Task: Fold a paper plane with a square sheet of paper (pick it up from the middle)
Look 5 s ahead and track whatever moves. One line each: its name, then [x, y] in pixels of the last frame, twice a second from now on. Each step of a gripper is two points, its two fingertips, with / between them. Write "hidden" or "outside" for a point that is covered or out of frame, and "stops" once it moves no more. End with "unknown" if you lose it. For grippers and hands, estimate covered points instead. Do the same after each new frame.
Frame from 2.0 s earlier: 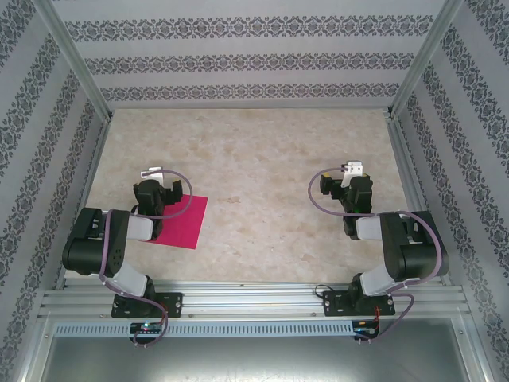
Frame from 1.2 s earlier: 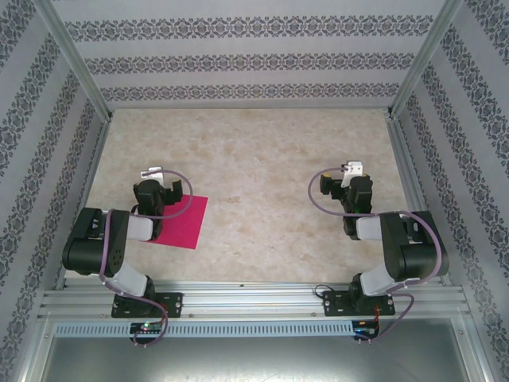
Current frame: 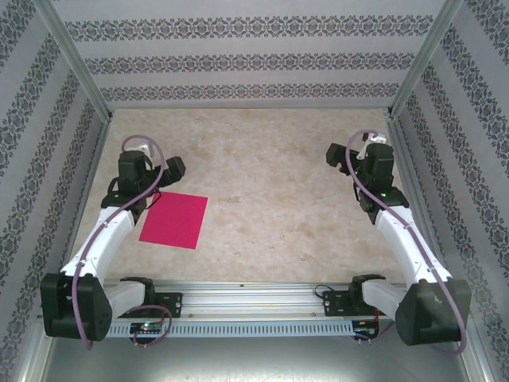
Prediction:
red square paper sheet: [174, 219] [174, 219] [179, 218] [215, 211] [228, 208] [228, 208] [235, 207] [244, 207] [250, 206] [254, 208] [261, 210]
robot's left gripper: [153, 171]/[179, 163] [177, 212]/[198, 200] [188, 219]/[209, 208] [232, 215]/[252, 204] [230, 184]/[252, 173] [163, 202]/[187, 188] [155, 208]/[179, 193] [161, 203]/[183, 190] [180, 205]/[199, 193] [186, 203]/[205, 193] [188, 202]/[207, 192]
robot's right gripper: [334, 148]/[360, 156] [293, 182]/[315, 192] [274, 190]/[297, 198] [277, 200]/[301, 210] [275, 199]/[296, 209] [221, 200]/[241, 206] [217, 213]/[236, 218] [241, 215]/[260, 219] [244, 196]/[263, 201] [246, 206]/[265, 208] [259, 209]/[278, 208]

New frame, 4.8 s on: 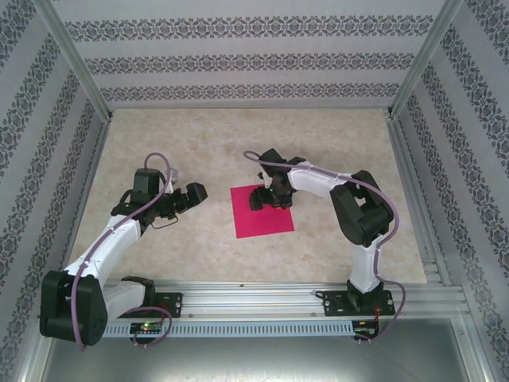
robot's right gripper: [256, 209]/[275, 207] [256, 208]/[276, 210] [248, 199]/[275, 200] [250, 206]/[277, 205] [249, 212]/[275, 207] [249, 201]/[276, 201] [249, 208]/[275, 208] stops

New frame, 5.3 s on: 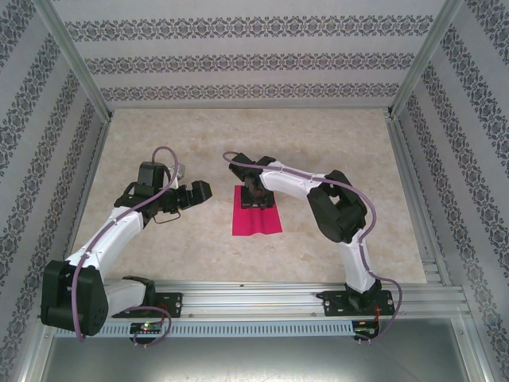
red square paper sheet: [255, 210] [247, 205] [239, 200] [241, 204] [245, 207] [247, 208] stops
robot's left gripper: [192, 201]/[212, 193] [190, 203]/[210, 195] [191, 203]/[211, 195] [183, 201]/[205, 192] [179, 201]/[202, 192] [178, 205]/[200, 195] [186, 212]/[205, 202] [195, 207]/[214, 197] [198, 206]/[216, 196] [201, 203]/[219, 193] [203, 201]/[221, 190]
robot's right gripper: [250, 206]/[264, 206] [249, 197]/[259, 199] [238, 187]/[245, 192] [245, 201]/[255, 206] [247, 202]/[259, 207] [248, 203]/[260, 208] [255, 199]/[269, 205] [257, 202]/[272, 208] stops

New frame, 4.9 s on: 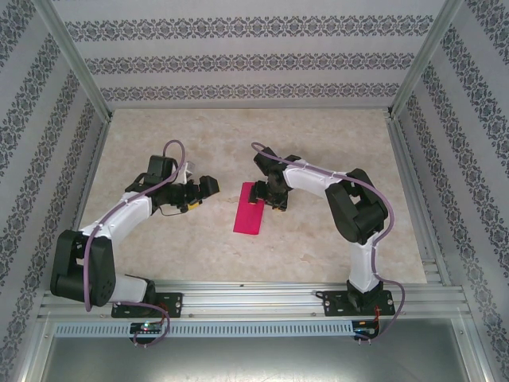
robot's left gripper: [203, 201]/[220, 191] [212, 200]/[229, 192] [220, 203]/[236, 195] [234, 198]/[235, 197] [244, 198]/[244, 197] [244, 203]/[244, 203] stops
robot's right gripper: [255, 204]/[274, 209] [255, 204]/[274, 209] [255, 204]/[275, 209] [255, 204]/[274, 209] [255, 204]/[275, 209] [255, 204]/[275, 209] [254, 201]/[274, 207] [257, 186]/[260, 188] [252, 201]/[252, 201] [258, 212]/[258, 212] [258, 213]/[258, 213]

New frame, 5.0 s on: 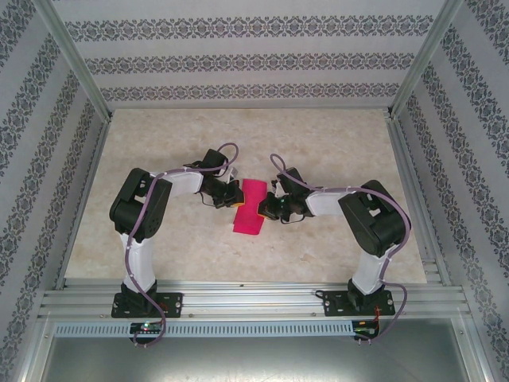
robot's right gripper: [258, 213]/[258, 213] [255, 211]/[255, 211] [256, 218]/[256, 218] [252, 219]/[252, 219] [253, 225]/[253, 225] [252, 231]/[252, 231] [251, 229]/[251, 229] [251, 234]/[251, 234] [253, 194]/[253, 194] [258, 207]/[259, 207] [257, 194]/[257, 195]

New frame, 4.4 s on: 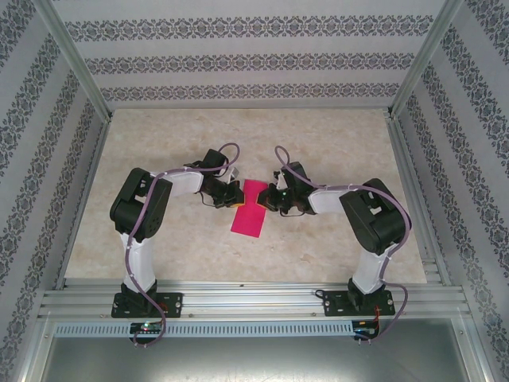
red square paper sheet: [251, 208] [251, 208] [251, 209] [251, 209] [251, 210] [251, 211] [251, 213] [248, 217] stops
robot's left gripper: [244, 205]/[244, 204] [244, 205]/[244, 205] [244, 205]/[244, 205] [243, 205]/[244, 205] [243, 206]/[244, 205] [243, 206]/[243, 206] [243, 206]/[243, 206] [240, 212]/[241, 212] stops
robot's right gripper: [257, 202]/[257, 202] [258, 202]/[259, 202] [261, 200]/[262, 201] [261, 185]/[262, 185] [264, 195]/[265, 195] [263, 181]/[264, 181] [266, 189]/[266, 190] [265, 192]/[266, 193] [248, 228]/[249, 229] [249, 242]/[250, 243] [256, 196]/[257, 197]

